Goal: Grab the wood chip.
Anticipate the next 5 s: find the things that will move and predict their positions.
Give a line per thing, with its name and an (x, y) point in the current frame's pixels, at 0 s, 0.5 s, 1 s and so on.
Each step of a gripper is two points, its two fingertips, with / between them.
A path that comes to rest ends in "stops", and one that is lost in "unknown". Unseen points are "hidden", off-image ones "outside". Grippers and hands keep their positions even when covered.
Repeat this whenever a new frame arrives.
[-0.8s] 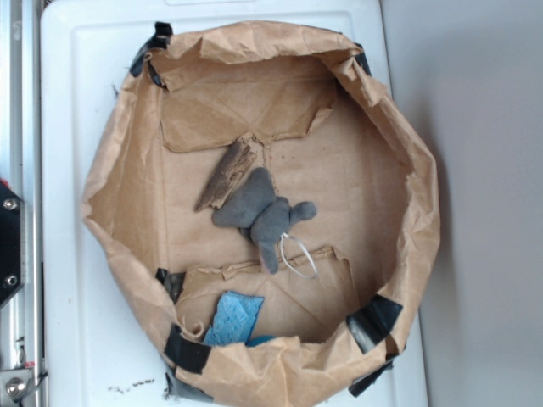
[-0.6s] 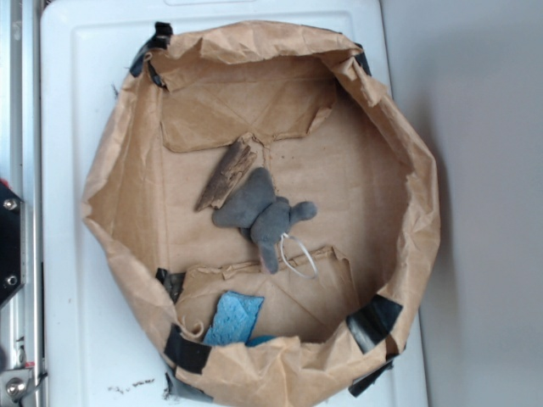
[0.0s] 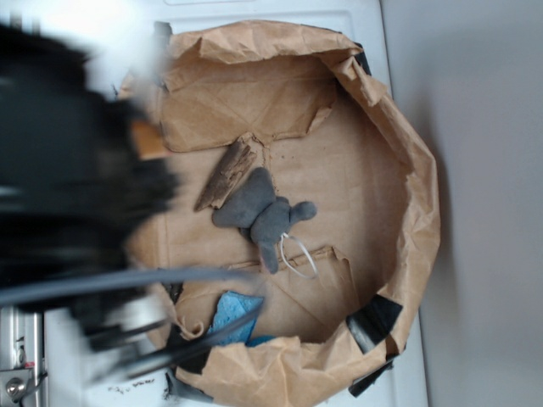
brown wood chip: (226, 176) hidden hidden hidden hidden (224, 185) (226, 185) (209, 187) (199, 198) hidden hidden
gray plush animal: (261, 215) hidden hidden hidden hidden (279, 202) (294, 193) (290, 195) (258, 214) (245, 220) (244, 219)
black robot gripper: (106, 161)/(98, 225) (210, 151)/(239, 208) (225, 152)/(263, 207) (216, 176)/(258, 217) (224, 168)/(269, 202) (235, 149)/(284, 178) (239, 149)/(285, 178) (234, 154)/(279, 183) (195, 167)/(242, 198) (171, 180)/(218, 212) (172, 187)/(218, 223)

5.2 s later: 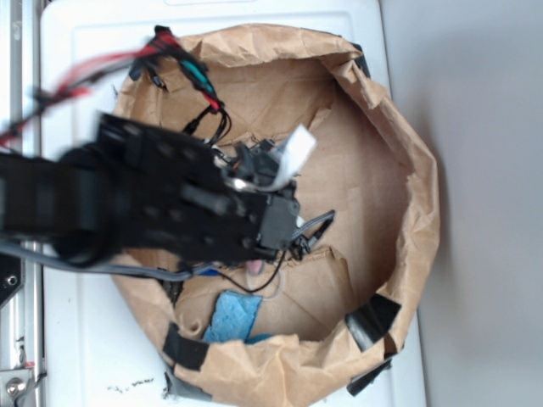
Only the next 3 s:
gray plush animal: (243, 218) (227, 221) (224, 222) (224, 221) (270, 187) (269, 176) (274, 175)
blue ball: (265, 359) (265, 359) hidden hidden hidden (291, 317) (308, 285)
black robot gripper: (183, 188)/(227, 226) (175, 184)/(220, 221) (148, 176)/(193, 210) (131, 180)/(176, 215) (129, 188)/(171, 225) (172, 197)/(213, 237) (191, 203)/(229, 246)

